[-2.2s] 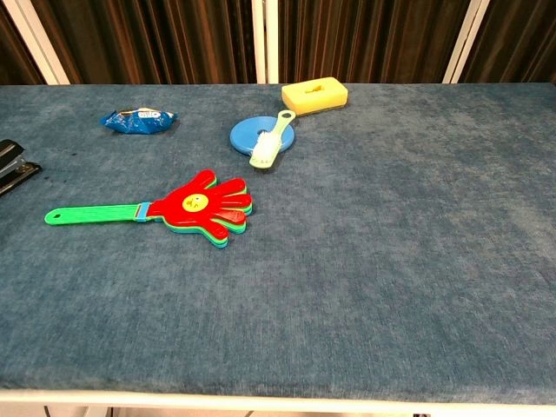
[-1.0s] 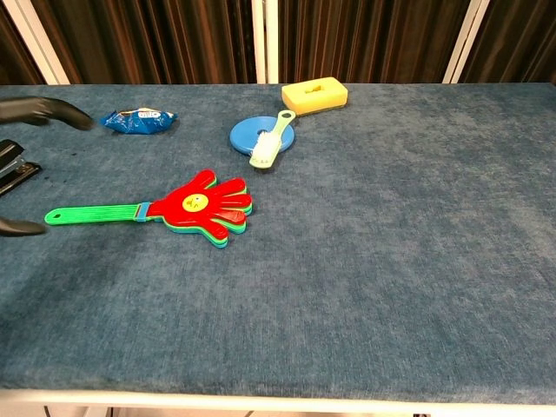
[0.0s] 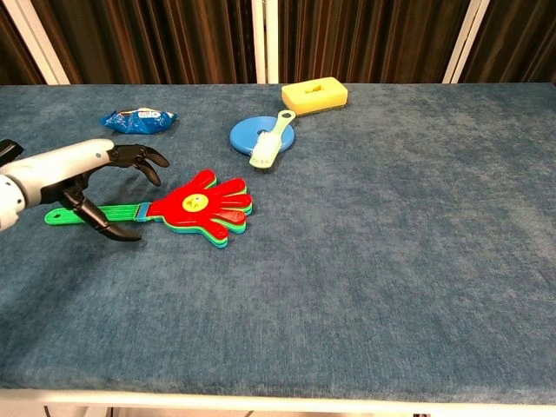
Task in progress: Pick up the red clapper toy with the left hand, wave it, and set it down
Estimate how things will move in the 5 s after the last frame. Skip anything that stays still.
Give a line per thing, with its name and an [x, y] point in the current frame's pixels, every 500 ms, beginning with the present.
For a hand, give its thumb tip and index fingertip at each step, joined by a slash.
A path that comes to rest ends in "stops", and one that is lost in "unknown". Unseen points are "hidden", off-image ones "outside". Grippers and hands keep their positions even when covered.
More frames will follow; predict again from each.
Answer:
red hand-shaped clapper toy: [165, 209] [165, 209] [165, 209] [165, 209] [166, 209] [167, 198] [157, 150] [136, 109] [94, 54] [81, 42] [92, 55]
left robot hand: [140, 238]/[168, 165] [151, 222]/[173, 168] [148, 227]/[169, 178] [141, 226]/[155, 190] [141, 224]/[151, 199] [143, 214]/[150, 189] [136, 166]/[138, 140] [122, 136]/[123, 109] [106, 114]/[105, 85] [109, 111]/[76, 76] [109, 111]/[85, 85]

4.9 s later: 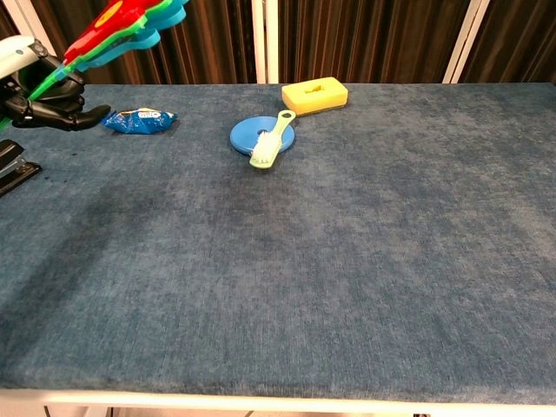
red hand-shaped clapper toy: [85, 45] [118, 96] [114, 124] [43, 4] hidden [147, 125] [103, 64] hidden hidden [182, 122] hidden
left robot hand: [109, 109]/[83, 83] [107, 120]/[96, 93] [99, 137]/[106, 111] [74, 51]/[70, 30] [59, 27]/[47, 18] [125, 137]/[123, 109] [117, 90]/[119, 66] [95, 23]/[84, 9] [108, 52]/[98, 36] [150, 122]/[144, 94] [106, 14]/[90, 1]

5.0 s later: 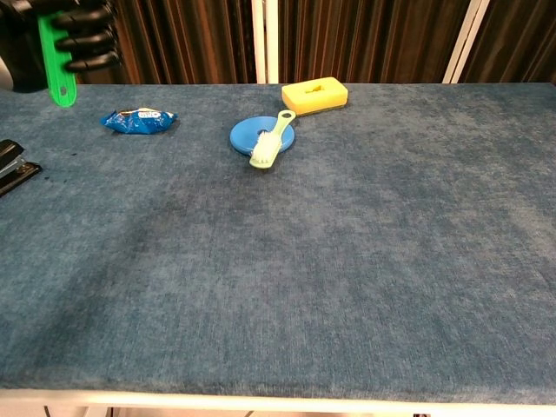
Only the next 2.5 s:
red hand-shaped clapper toy: hidden hidden [180, 202] [200, 191] [224, 209] [232, 218]
left robot hand: [106, 14]/[90, 1] [120, 28]/[106, 9] [134, 191]/[159, 166] [167, 197]/[169, 170] [186, 207]/[193, 165] [181, 182]/[193, 87]

